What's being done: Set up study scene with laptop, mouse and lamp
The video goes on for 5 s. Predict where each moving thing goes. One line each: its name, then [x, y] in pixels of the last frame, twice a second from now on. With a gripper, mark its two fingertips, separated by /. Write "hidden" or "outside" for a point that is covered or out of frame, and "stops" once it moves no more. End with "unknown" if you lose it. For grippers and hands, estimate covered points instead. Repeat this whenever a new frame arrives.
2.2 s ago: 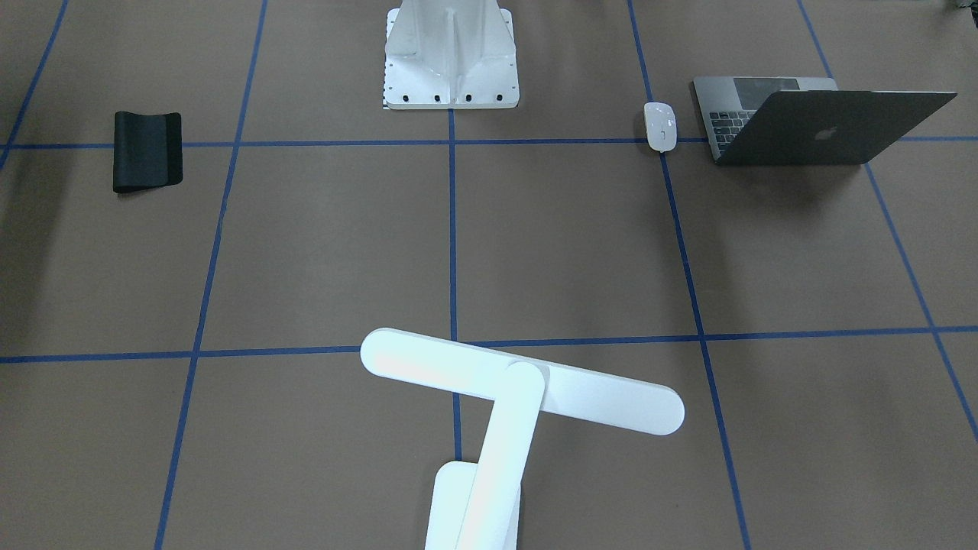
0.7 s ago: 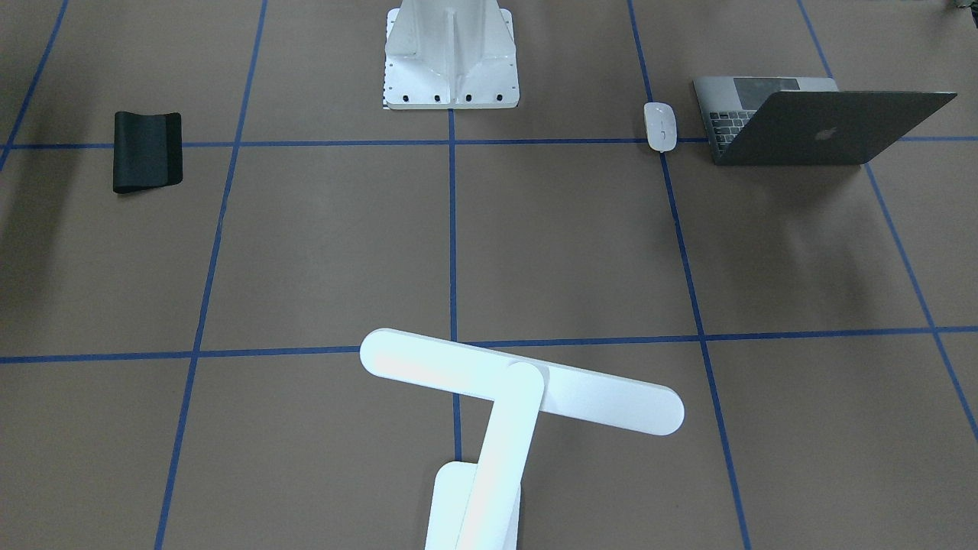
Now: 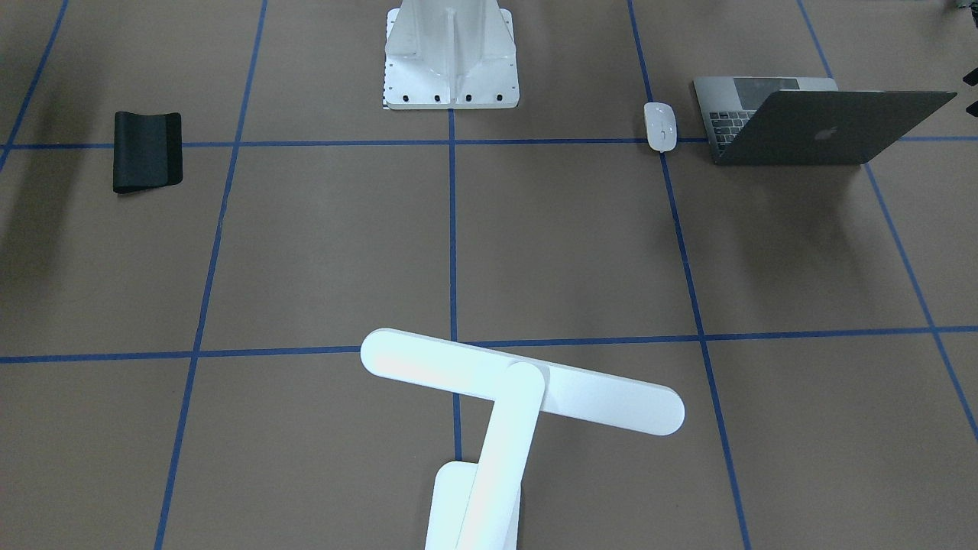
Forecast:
robot's left gripper: [967, 84]/[970, 112] [950, 81]/[963, 113] [920, 86]/[930, 120] [899, 89]/[908, 125] [864, 96]/[864, 133] [852, 100]/[848, 136] [853, 100]/[848, 136] [852, 101]/[848, 137] [842, 117]/[841, 126] [833, 112]/[833, 115] [822, 109]/[822, 111]

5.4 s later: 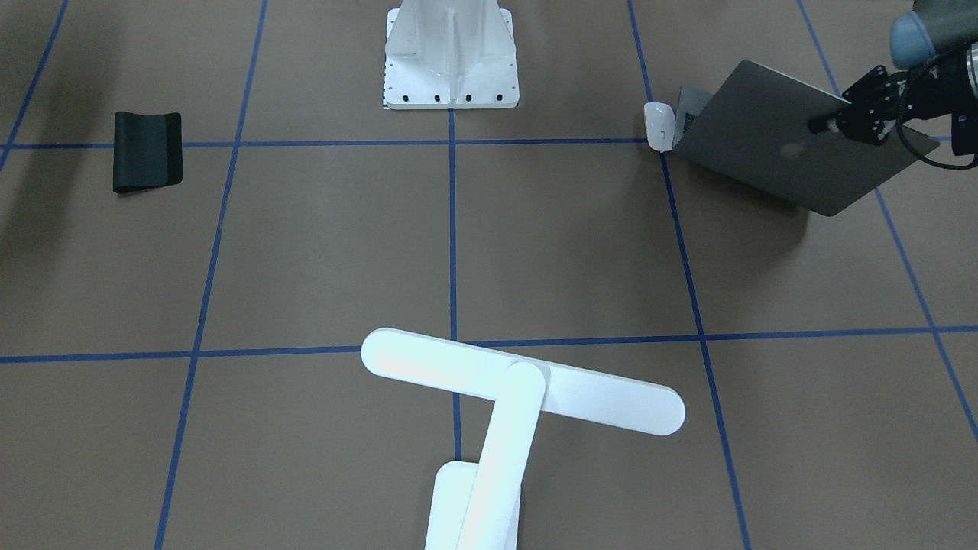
grey laptop: [796, 137] [781, 157] [749, 192] [706, 238] [662, 279] [612, 307] [562, 334] [526, 351] [504, 358] [495, 361] [495, 361]
robot's left gripper: [810, 125]/[810, 127] [799, 141]/[798, 144] [772, 170]/[771, 173] [729, 217]/[728, 221] [662, 267]/[662, 272] [584, 299]/[584, 303] [538, 336]/[538, 340] [517, 374]/[517, 377] [493, 369]/[493, 373] [503, 347]/[502, 375] [555, 302]/[555, 347]

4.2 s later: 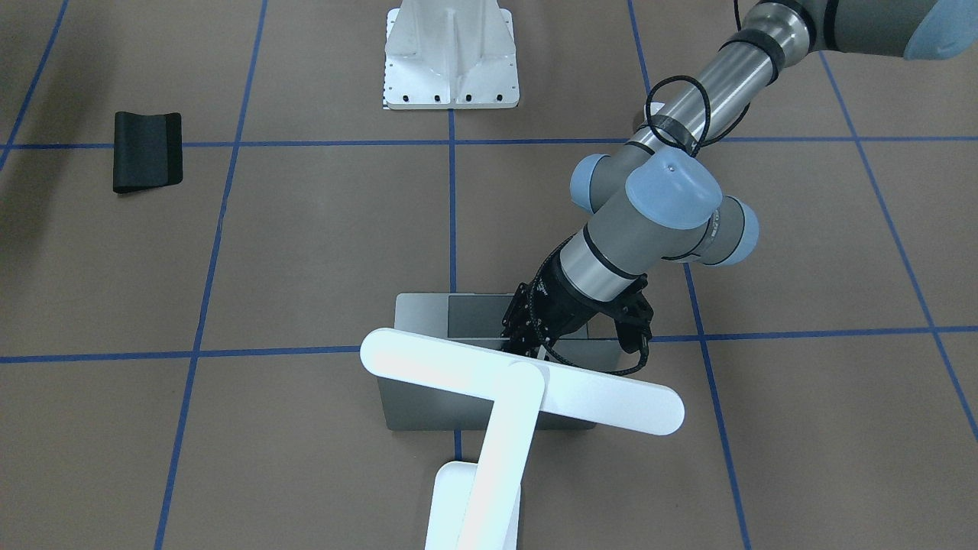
robot's left gripper: [492, 365]/[492, 369] [523, 329]/[521, 366] [583, 289]/[585, 330] [702, 254]/[700, 282] [771, 242]/[758, 255] [794, 232]/[778, 237] [810, 219]/[793, 219] [814, 207]/[797, 204] stops
robot's right gripper: outside outside outside outside outside [49, 138]/[21, 159] [105, 137]/[77, 161] [136, 140]/[104, 163] [143, 142]/[111, 163] [139, 149]/[127, 156] [129, 155]/[129, 156]

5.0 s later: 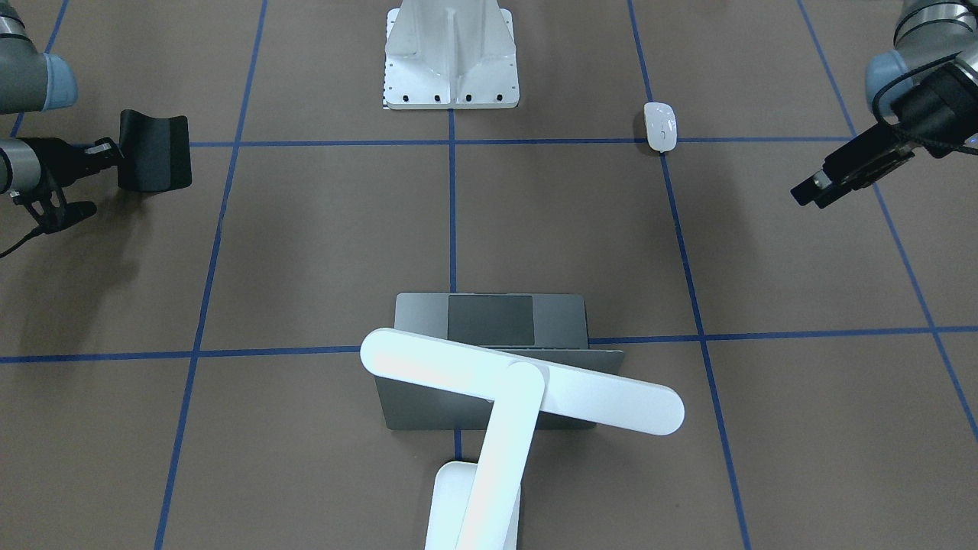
black mouse pad: [154, 151] [127, 195] [99, 238] [103, 269] [184, 269] [248, 268] [288, 280] [325, 312] stops
robot's left gripper: [815, 204]/[796, 200] [846, 215]/[825, 211] [923, 248]/[895, 245] [970, 264]/[935, 259] outside/[950, 255] outside/[965, 247] outside/[967, 245] outside/[966, 244] outside/[970, 248] [953, 234]/[920, 238] [845, 199]/[811, 201]
robot's right gripper: [128, 156]/[128, 156] [97, 186]/[96, 187] [68, 219]/[67, 220] [76, 253]/[75, 253] [167, 250]/[165, 250] [255, 239]/[253, 239] [275, 243]/[273, 243] [303, 246]/[255, 243] [302, 247]/[237, 243] [252, 251]/[186, 251] [160, 254]/[91, 262]

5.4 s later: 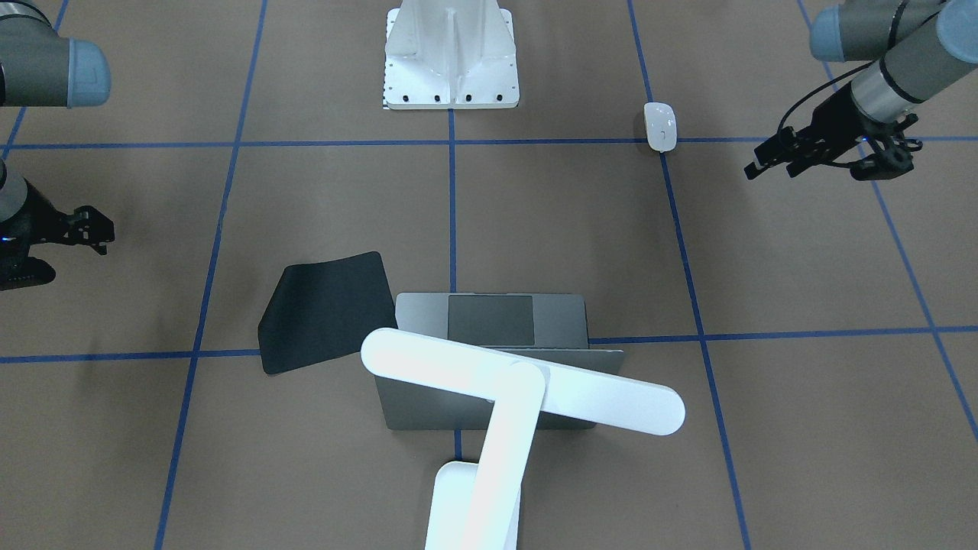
white mouse: [660, 127] [660, 127] [660, 127] [661, 126] [664, 126] [665, 125] [666, 125] [665, 126] [664, 126] [653, 129] [613, 140]
robot's left gripper: [787, 174]/[748, 176] [741, 152]/[696, 155] [705, 143]/[658, 143] [693, 134]/[646, 132] [695, 128]/[649, 127] [686, 126]/[641, 125] [686, 123]/[641, 122] [679, 124]/[644, 123] [677, 125]/[648, 125] [670, 124]/[640, 123] [628, 137]/[597, 134]
robot's right gripper: [101, 248]/[30, 260] [61, 237]/outside [33, 232]/outside [30, 232]/outside [30, 232]/outside [30, 232]/outside [28, 233]/outside [25, 233]/outside [25, 234]/outside [24, 234]/outside [10, 238]/outside

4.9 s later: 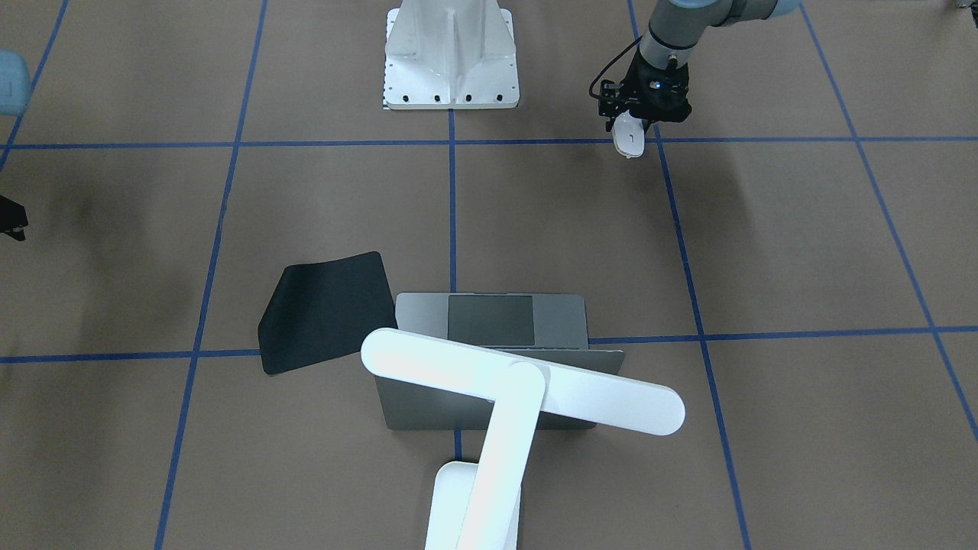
white mouse: [628, 134] [563, 156] [497, 178] [440, 202] [401, 230] [362, 258] [346, 274] [348, 280] [349, 286] stops
robot's left gripper: [639, 134]/[608, 131] [588, 146]/[556, 140] [513, 170]/[479, 164] [450, 205]/[414, 201] [391, 242]/[352, 242] [364, 270]/[326, 271] [365, 269]/[323, 270] [370, 252]/[312, 250] [481, 209]/[425, 208] [611, 208]/[554, 209] [795, 244]/[731, 244]
robot's right gripper: [18, 236]/outside outside outside outside outside outside outside outside outside outside outside

